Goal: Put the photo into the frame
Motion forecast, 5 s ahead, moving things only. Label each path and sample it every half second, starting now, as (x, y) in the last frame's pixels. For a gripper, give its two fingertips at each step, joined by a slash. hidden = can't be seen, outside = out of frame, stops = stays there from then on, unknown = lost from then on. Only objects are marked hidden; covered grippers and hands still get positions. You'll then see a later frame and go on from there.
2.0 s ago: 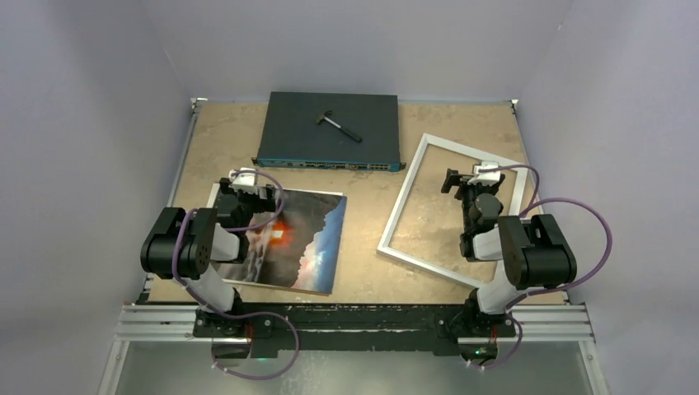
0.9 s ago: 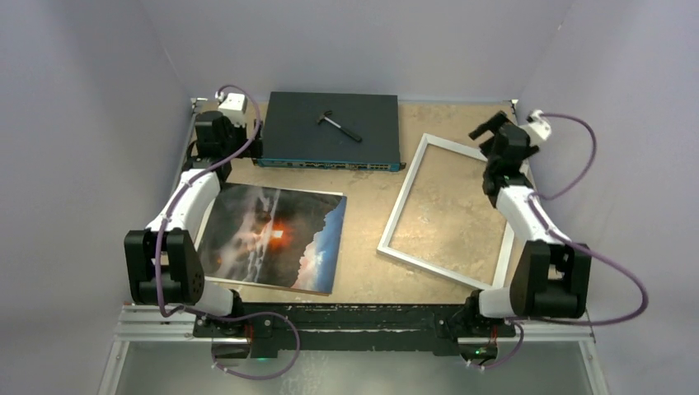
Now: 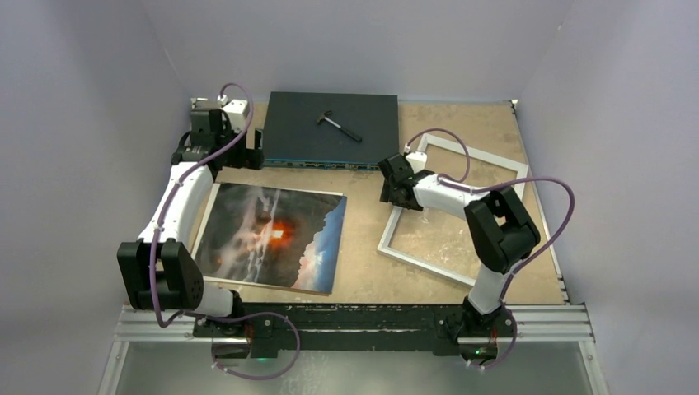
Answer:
white picture frame: (458, 210) (458, 210) (455, 205) (434, 175) (393, 176) (387, 197) (386, 202) (386, 202) (386, 201) (388, 197) (405, 166)
robot's left gripper: (232, 155)/(263, 159) (231, 160)/(262, 166) (236, 160)/(265, 167) (258, 167)/(284, 173) (297, 176)/(319, 180) (306, 178)/(326, 178) (251, 164)/(273, 158) (243, 171)/(267, 163) (244, 176)/(269, 169) (250, 180)/(274, 174) (284, 176)/(305, 173)
robot's right gripper: (392, 197)/(415, 203) (396, 195)/(410, 200) (404, 193)/(411, 195) (403, 140)/(410, 144) (401, 85)/(401, 85) (377, 116)/(399, 125) (316, 171)/(347, 172) (324, 188)/(349, 189) (323, 189)/(340, 190) (333, 180)/(340, 181) (365, 126)/(373, 129)

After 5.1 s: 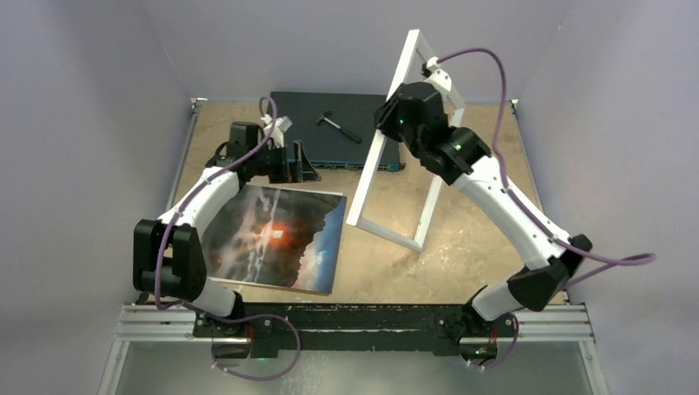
white picture frame: (412, 154) (384, 145) (363, 142) (357, 144) (355, 150) (361, 164) (367, 178) (371, 188) (399, 194) (431, 198) (443, 201)
robot's left gripper: (300, 178)/(321, 177) (343, 184)/(360, 187) (349, 183)/(364, 186) (340, 196)/(357, 201) (334, 193)/(338, 193) (316, 190)/(321, 190) (311, 189)/(316, 189) (312, 188)/(318, 190) (331, 190)/(337, 192) (375, 186)/(380, 189) (392, 189)/(397, 193)
robot's right gripper: (376, 112)/(384, 116) (362, 104)/(368, 108) (350, 101)/(353, 106) (345, 93)/(347, 99) (352, 102)/(353, 108) (391, 125)/(396, 135) (404, 162)/(411, 171) (411, 183)/(420, 190) (435, 195)/(441, 199) (483, 215)/(491, 220) (499, 230)/(506, 235)

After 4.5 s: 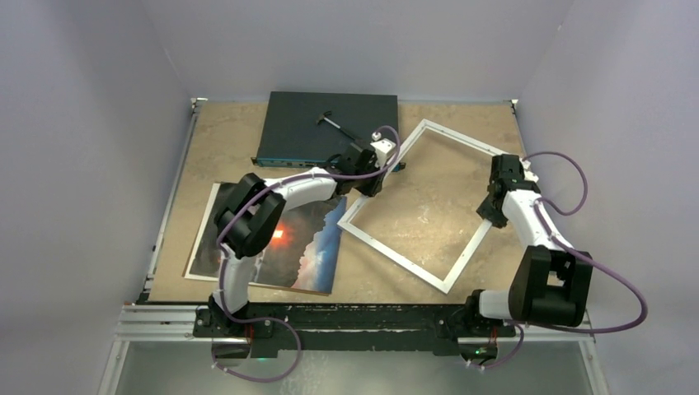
white picture frame: (434, 199) (443, 202) (452, 204) (456, 201) (457, 211) (458, 220) stops
robot's left gripper: (377, 187)/(382, 191) (392, 190)/(397, 194) (397, 194)/(403, 197) (399, 202)/(407, 207) (398, 215)/(407, 222) (395, 213)/(412, 226) (387, 209)/(401, 223) (328, 160)/(349, 174) (235, 158)/(260, 165) (184, 197)/(209, 201) (176, 216)/(196, 220)
robot's right gripper: (485, 217)/(493, 222) (499, 231)/(506, 236) (501, 214)/(515, 225) (502, 192)/(522, 209) (499, 185)/(520, 204) (495, 179)/(517, 198) (478, 166)/(497, 182) (433, 176)/(439, 180) (426, 159)/(431, 163) (423, 150)/(439, 159) (344, 192)/(366, 196)

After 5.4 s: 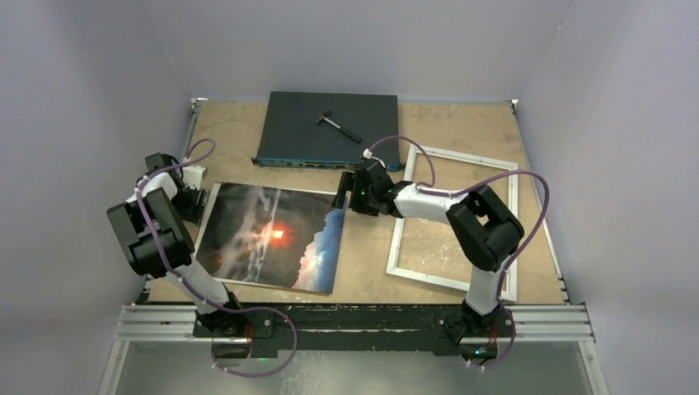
robot's left gripper: (179, 220)/(199, 224) (186, 220)/(204, 223) (184, 219)/(202, 222) (183, 217)/(200, 220) (188, 214)/(205, 218) (196, 215)/(213, 218) (201, 227)/(216, 232) (204, 233)/(219, 237) stops
robot's right gripper: (335, 205)/(357, 210) (326, 205)/(347, 212) (325, 208)/(343, 216) (323, 204)/(339, 212) (321, 205)/(338, 212) (331, 202)/(354, 204) (344, 216)/(367, 220) (336, 220)/(356, 229) (331, 213)/(347, 226) (331, 225)/(352, 235) (321, 254)/(342, 260)

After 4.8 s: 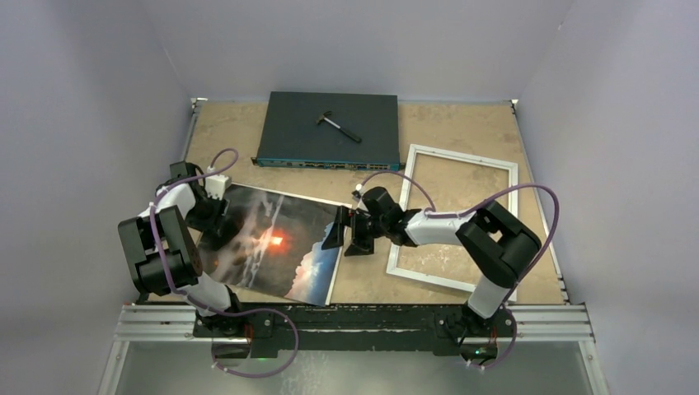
robot's left gripper: (206, 230)/(221, 234) (207, 230)/(222, 234) (208, 229)/(222, 233) (209, 228)/(223, 233) (211, 227)/(224, 232) (214, 226)/(226, 231) (220, 226)/(230, 230) (218, 222)/(227, 225) (210, 212)/(219, 215) (219, 216)/(228, 219) (221, 223)/(230, 226)
robot's right gripper: (323, 247)/(344, 254) (317, 254)/(338, 263) (318, 251)/(339, 262) (317, 249)/(337, 259) (310, 236)/(326, 244) (312, 238)/(327, 244) (332, 235)/(340, 239) (338, 235)/(341, 237) (342, 235)/(343, 236) stops

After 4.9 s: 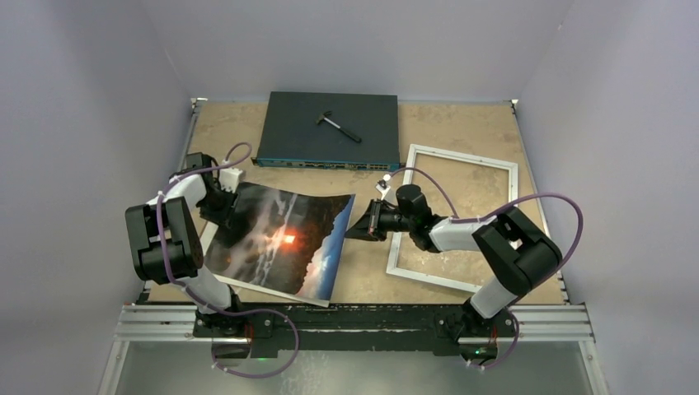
sunset photo: (283, 240) (286, 234) (290, 228) (293, 230) (297, 232) (298, 234) (298, 234) (305, 232) (307, 227) (300, 227) (277, 231)
clear plastic sheet: (283, 240) (288, 232) (295, 225) (316, 226) (337, 227) (347, 227) (347, 227) (348, 221) (339, 206) (335, 193) (312, 184)
robot's left gripper: (221, 223)/(230, 226) (218, 215)/(228, 218) (216, 211)/(229, 215) (219, 217)/(231, 221) (225, 220)/(237, 224) (225, 219)/(237, 224) (225, 219)/(236, 224) (224, 214)/(235, 218) (225, 205)/(238, 209) stops
robot's right gripper: (345, 234)/(345, 234) (348, 228)/(348, 228) (353, 206)/(353, 206) (375, 204)/(375, 204) (408, 213)/(408, 213) (407, 222)/(422, 229) (400, 225)/(410, 232) (406, 222)/(406, 222) (397, 187)/(397, 187) (396, 157)/(396, 157) (363, 152)/(363, 152)

